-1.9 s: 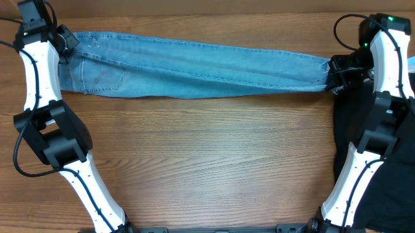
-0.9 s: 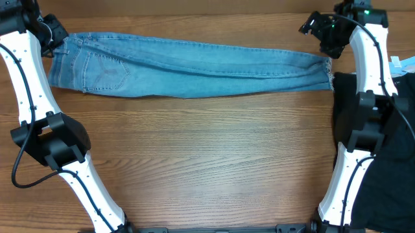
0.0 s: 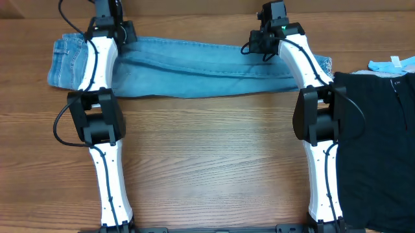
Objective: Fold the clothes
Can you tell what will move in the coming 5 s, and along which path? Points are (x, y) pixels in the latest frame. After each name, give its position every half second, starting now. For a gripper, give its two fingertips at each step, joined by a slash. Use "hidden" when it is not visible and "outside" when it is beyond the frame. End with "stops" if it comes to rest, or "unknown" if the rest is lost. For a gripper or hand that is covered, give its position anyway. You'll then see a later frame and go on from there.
blue jeans: (178, 69) (178, 69) (172, 81) (167, 93) (166, 95) (166, 95) (167, 94) (169, 91) (172, 87) (174, 84) (174, 84)
robot's left gripper: (125, 33)/(125, 33) (120, 45)/(120, 45) (117, 71)/(117, 71) (72, 36)/(72, 36) (18, 86)/(40, 64) (27, 95)/(55, 67) stops
robot's right gripper: (256, 46)/(256, 46) (257, 54)/(258, 54) (261, 79)/(261, 79) (234, 85)/(235, 85) (189, 85)/(205, 72) (170, 108)/(178, 90) (176, 77)/(176, 76) (180, 61)/(196, 42) (256, 67)/(259, 66) (264, 76)/(264, 76) (272, 60)/(279, 61)

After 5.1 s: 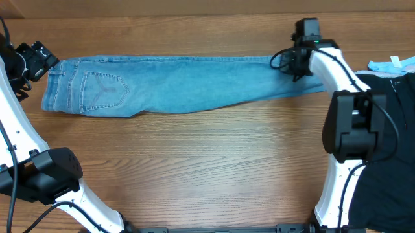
robot's left gripper: (28, 95)/(56, 67) (28, 95)/(56, 67) (28, 95)/(56, 67) (28, 95)/(56, 67) (28, 95)/(56, 67) (20, 64)/(43, 37) (111, 51)/(119, 38) (106, 63)/(115, 50) (107, 68)/(111, 63) (100, 47)/(100, 47) (95, 52)/(115, 32)
robot's right gripper: (287, 68)/(291, 69) (300, 70)/(305, 71) (294, 68)/(294, 68) (278, 40)/(288, 42) (282, 81)/(292, 88) (291, 77)/(314, 95) stops

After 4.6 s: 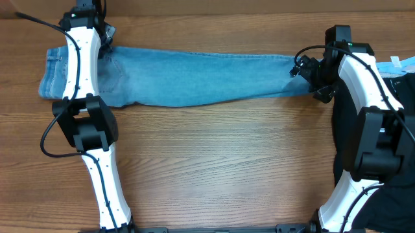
blue jeans: (171, 78) (171, 78) (171, 78) (171, 78) (171, 78) (169, 76) (169, 74) (169, 74) (169, 75) (169, 76) (170, 89)
robot's left gripper: (100, 45)/(100, 45) (80, 43)/(100, 23) (73, 61)/(78, 51) (70, 55)/(74, 48) (73, 57)/(74, 54) (76, 56)/(76, 56) (75, 54)/(80, 42) (70, 61)/(86, 44) (82, 64)/(87, 61) (95, 89)/(95, 89) (103, 110)/(103, 110)
robot's right gripper: (291, 77)/(314, 95) (291, 77)/(314, 95) (291, 77)/(314, 95) (291, 77)/(314, 95) (291, 77)/(314, 95) (291, 77)/(314, 95) (291, 77)/(314, 95) (296, 51)/(317, 69) (265, 72)/(265, 72) (267, 82)/(267, 82) (273, 100)/(273, 100)

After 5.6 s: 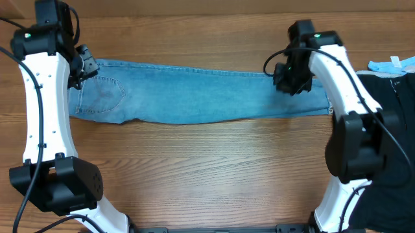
blue jeans: (172, 94) (172, 94) (172, 94) (173, 92) (174, 90) (174, 90) (174, 90) (174, 90) (174, 86) (173, 82) (173, 82)
robot's left gripper: (74, 80)/(88, 73) (67, 88)/(99, 71) stops
robot's right gripper: (278, 88)/(284, 89) (274, 65)/(282, 56) (268, 84)/(271, 79) (270, 68)/(270, 68) (264, 62)/(269, 58) (233, 55)/(251, 44) (192, 74)/(194, 65) (195, 73)/(195, 72) (191, 59)/(191, 59) (250, 31)/(271, 28) (313, 63)/(325, 71)

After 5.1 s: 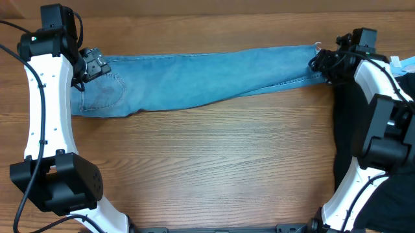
robot's right gripper: (310, 64)/(323, 71) (312, 66)/(319, 70) (322, 76)/(323, 77) (303, 60)/(304, 60) (285, 56)/(292, 57) (292, 82)/(292, 82) (312, 66)/(328, 71) (310, 78)/(324, 85) (313, 77)/(331, 84) (309, 79)/(310, 80) (328, 76)/(328, 76)

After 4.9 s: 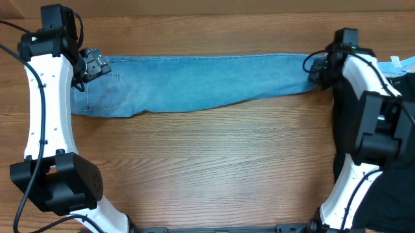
robot's right gripper: (316, 80)/(316, 80) (332, 53)/(333, 53) (238, 65)/(238, 65) (219, 68)/(219, 68) (193, 74)/(193, 74) (190, 76)/(190, 76) (185, 80)/(185, 79) (169, 85)/(185, 84) (174, 76)/(174, 76) (172, 81)/(172, 81) (177, 98)/(177, 98)

